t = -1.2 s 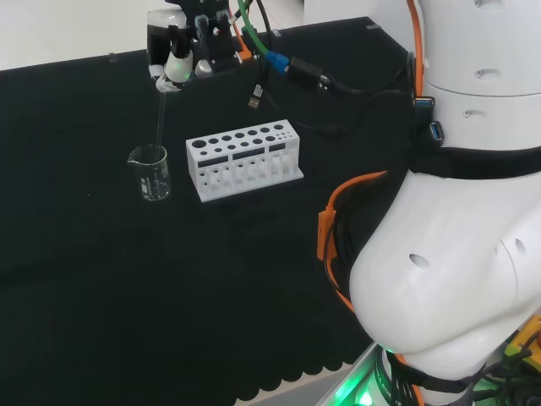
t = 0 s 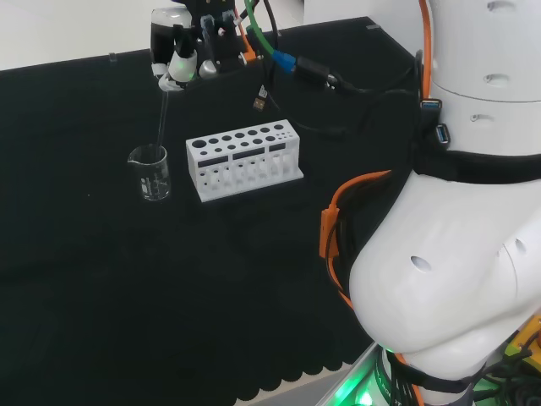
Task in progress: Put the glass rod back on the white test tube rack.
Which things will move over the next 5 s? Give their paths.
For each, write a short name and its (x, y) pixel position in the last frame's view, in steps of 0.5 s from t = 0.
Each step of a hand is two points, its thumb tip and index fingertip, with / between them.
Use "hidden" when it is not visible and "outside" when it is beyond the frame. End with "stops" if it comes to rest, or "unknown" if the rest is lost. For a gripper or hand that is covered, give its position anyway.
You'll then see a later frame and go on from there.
glass rod: (162, 121) (160, 109) (153, 101) (161, 92) (184, 85) (214, 76) (220, 78) (215, 86) (216, 89) (218, 92) (221, 100)
five-fingered robot hand: (176, 80)/(166, 85) (172, 68)/(162, 72) (166, 58)/(156, 63) (172, 49)/(162, 53) (197, 43)/(187, 46) (229, 34)/(218, 37) (234, 36)/(224, 39) (229, 42)/(219, 46) (229, 47)/(219, 50) (230, 51)/(220, 54) (234, 58)/(224, 61)

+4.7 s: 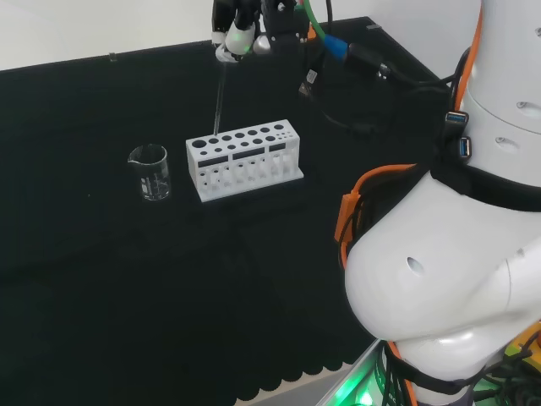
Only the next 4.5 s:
glass rod: (220, 95) (221, 102) (220, 105) (216, 112) (212, 119) (212, 128) (212, 138) stops
five-fingered robot hand: (232, 53)/(222, 57) (235, 60)/(224, 63) (231, 63)/(221, 66) (225, 71)/(215, 74) (219, 79)/(208, 83) (217, 89)/(207, 93) (216, 99)/(207, 104) (215, 101)/(205, 107) (216, 102)/(205, 107) (215, 97)/(205, 102)

